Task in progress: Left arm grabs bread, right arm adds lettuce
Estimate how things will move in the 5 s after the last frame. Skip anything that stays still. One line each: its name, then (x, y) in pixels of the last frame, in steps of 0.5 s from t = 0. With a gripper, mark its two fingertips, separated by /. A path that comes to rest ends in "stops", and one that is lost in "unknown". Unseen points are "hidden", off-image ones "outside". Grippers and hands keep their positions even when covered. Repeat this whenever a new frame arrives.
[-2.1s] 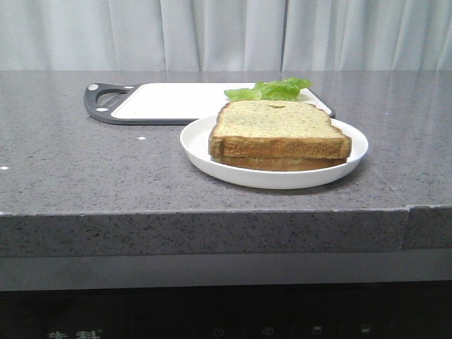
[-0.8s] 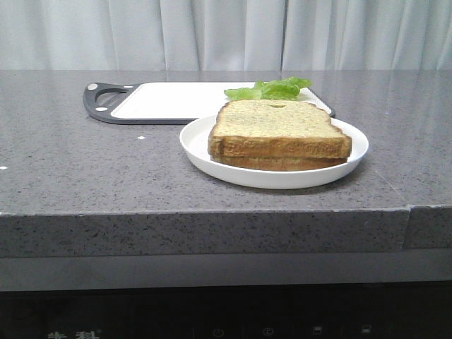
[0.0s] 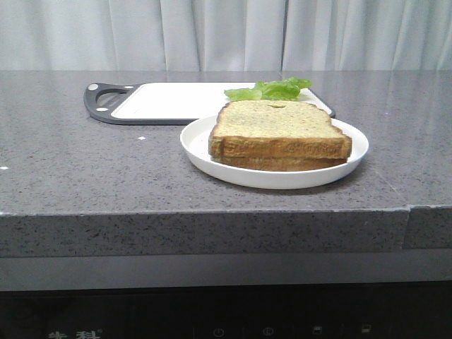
toasted bread slice: (280, 129) (280, 129) (280, 129) (278, 129) (275, 129) (254, 114) (197, 71) (141, 28) (91, 8) (47, 8) (17, 8)
left gripper: outside outside (165, 83)/(249, 73) (183, 95)/(246, 87) (208, 112)/(241, 105) (225, 123)/(238, 118) outside outside outside outside outside

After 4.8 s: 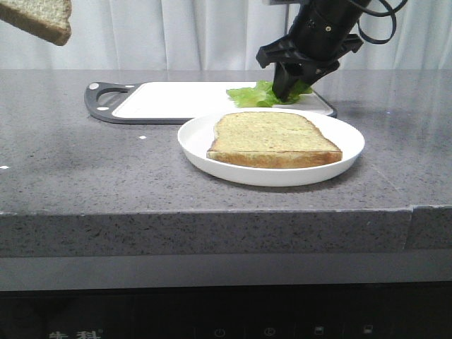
toasted bread slice: (18, 8) (17, 8) (17, 9) (17, 9) (21, 13) (65, 20) (219, 21) (288, 36) (270, 97) (270, 107) (270, 107)
green lettuce leaf: (270, 93) (272, 85) (270, 80) (263, 114) (265, 116) (267, 126) (267, 126) (267, 127) (266, 131) stops
left gripper: outside outside outside outside outside outside outside (229, 19)/(248, 10) (213, 85)/(229, 74) (193, 49)/(228, 25) outside
right gripper: (280, 99)/(290, 96) (289, 84)/(296, 83) (293, 74)/(300, 75) (288, 106)/(297, 110) (282, 107)/(293, 113) outside outside outside outside outside outside

